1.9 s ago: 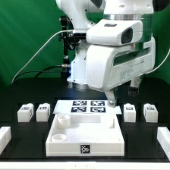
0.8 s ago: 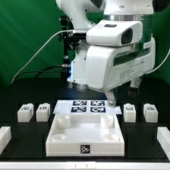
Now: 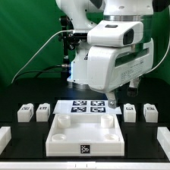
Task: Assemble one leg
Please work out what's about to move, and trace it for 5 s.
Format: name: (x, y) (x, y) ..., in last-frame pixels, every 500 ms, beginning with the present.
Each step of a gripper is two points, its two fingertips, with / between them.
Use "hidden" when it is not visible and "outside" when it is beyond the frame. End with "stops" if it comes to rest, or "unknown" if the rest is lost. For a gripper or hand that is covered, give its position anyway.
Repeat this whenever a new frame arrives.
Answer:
white square tabletop: (85, 135) (85, 135) (85, 135) (84, 137) (84, 138) (85, 139) (93, 142) (125, 147) (128, 147) stops
gripper: (115, 107)/(130, 97) (108, 105)/(108, 96) (101, 114)/(100, 104) (86, 127)/(87, 116) (86, 124)/(87, 120) (86, 123)/(86, 122) (90, 123)/(91, 122) (118, 131)/(118, 129) (124, 130)/(124, 129) (124, 134)/(122, 127) (124, 137)/(121, 124)

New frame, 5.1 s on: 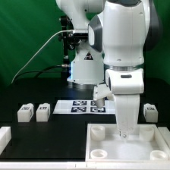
white table leg with tags: (151, 113) (151, 113) (151, 113) (151, 113) (151, 113) (151, 113) (151, 113) (151, 113) (153, 113) (153, 113) (152, 104)
gripper: (124, 138)/(121, 124) (123, 136)/(121, 123) (129, 118)/(139, 108) (140, 114)/(161, 108) (142, 113)/(166, 109) (144, 111)/(168, 106) (145, 112)/(168, 110) (144, 117)/(168, 116) (150, 117)/(162, 116) (151, 117)/(161, 116) (150, 113)/(161, 112)

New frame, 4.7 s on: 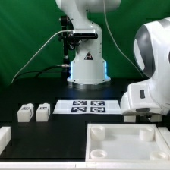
white table leg with tags: (154, 113) (151, 98) (148, 89) (148, 95) (147, 103) (154, 117) (159, 128) (160, 134) (159, 134) stops
gripper: (151, 117)/(161, 116) (149, 105)/(161, 103) (143, 86)/(157, 84) (140, 83)/(156, 81) (136, 88)/(152, 86) (148, 106)/(164, 104) (148, 113)/(165, 110) (151, 122)/(167, 119) (153, 124)/(168, 122) (154, 122)/outside (144, 123)/outside

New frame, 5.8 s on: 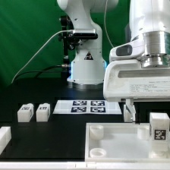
white table leg with tags: (159, 134) (159, 134) (159, 134) (155, 135) (157, 136) (161, 137) stops
gripper: (141, 124)/outside (146, 126)/outside (135, 128)/outside (138, 129)/(168, 130) (145, 129)/(160, 132) (157, 131)/(162, 136) (157, 130)/(163, 137) (155, 127)/(165, 140) (146, 129)/(168, 140) (142, 132)/outside (149, 134)/(167, 135)

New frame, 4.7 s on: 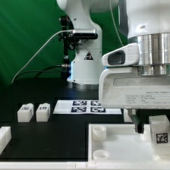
gripper: (142, 133)/outside (149, 134)/(165, 136) (148, 132)/(153, 138) (149, 130)/(152, 140) (146, 121)/outside (137, 132)/outside (146, 132)/(166, 134) (150, 131)/(159, 137) (164, 129)/(161, 134) (160, 126)/(168, 137) (151, 128)/outside

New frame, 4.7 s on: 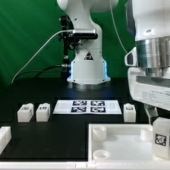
gripper: (158, 127)/outside (148, 127)/outside (156, 129)/(168, 134) (158, 128)/(159, 134) (157, 126)/(163, 133) (150, 126)/outside (146, 132)/outside (153, 132)/outside (153, 129)/(158, 134) (155, 127)/(160, 136) (153, 127)/outside

